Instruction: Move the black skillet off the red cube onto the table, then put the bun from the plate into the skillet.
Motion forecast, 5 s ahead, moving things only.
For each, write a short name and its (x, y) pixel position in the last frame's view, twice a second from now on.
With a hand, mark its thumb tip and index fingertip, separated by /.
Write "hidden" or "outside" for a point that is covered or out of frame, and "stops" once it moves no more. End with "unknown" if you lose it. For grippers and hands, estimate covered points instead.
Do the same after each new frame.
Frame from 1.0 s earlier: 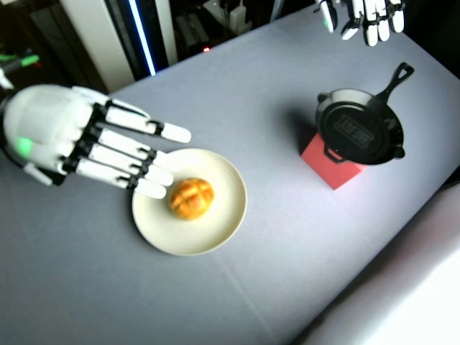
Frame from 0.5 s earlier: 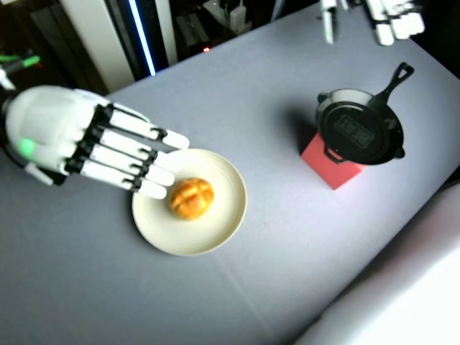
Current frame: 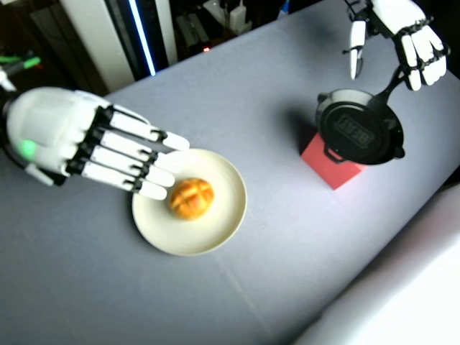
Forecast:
black skillet: (362, 123) (362, 123) (358, 107) (354, 91) (345, 79) (318, 85) (291, 92) (270, 98) (270, 100) (271, 103) (271, 106)
golden bun: (191, 198) (191, 198) (191, 198) (191, 198) (191, 198) (191, 198) (191, 198) (191, 198) (192, 198) (193, 197) (200, 185)
left robot hand: (149, 124)/(188, 145) (149, 125)/(188, 146) (150, 125)/(187, 148) (151, 125)/(187, 149) (152, 124)/(187, 151) (152, 125)/(188, 152) (152, 126)/(188, 153) (154, 130)/(191, 156) (164, 148)/(199, 170) (174, 167)/(206, 183) (188, 170)/(220, 180)
right robot hand: (354, 78)/(415, 89) (358, 98)/(407, 127) (359, 82)/(399, 102) (359, 65)/(390, 77) (356, 54)/(379, 59) (336, 61)/(355, 68) (315, 67)/(331, 78) (299, 70)/(313, 82) (298, 58)/(323, 67) (296, 46)/(333, 51) (297, 36)/(343, 38)

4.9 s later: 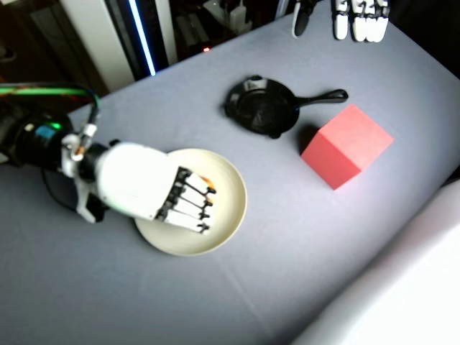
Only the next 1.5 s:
golden bun: (194, 196) (224, 142) (253, 99) (252, 111)
left robot hand: (182, 181)/(213, 194) (214, 127)/(249, 124) (246, 88)/(275, 83) (264, 79)/(297, 73)
right robot hand: (295, 37)/(341, 39) (302, 34)/(350, 33) (310, 14)/(373, 19) (310, 14)/(372, 22)

